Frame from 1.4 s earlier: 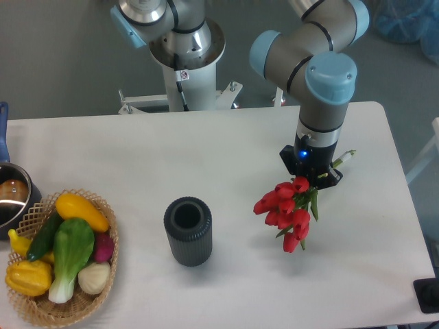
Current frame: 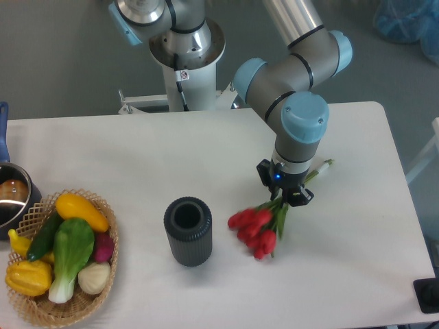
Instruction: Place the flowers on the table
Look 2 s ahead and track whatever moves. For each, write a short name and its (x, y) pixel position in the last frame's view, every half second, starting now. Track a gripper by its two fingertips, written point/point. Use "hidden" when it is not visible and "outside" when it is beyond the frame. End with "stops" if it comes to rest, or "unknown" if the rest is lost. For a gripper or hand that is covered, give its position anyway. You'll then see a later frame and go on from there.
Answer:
black robot gripper: (274, 197)/(286, 205) (269, 193)/(290, 207) (265, 188)/(294, 209) (263, 187)/(297, 211) (264, 187)/(298, 211)

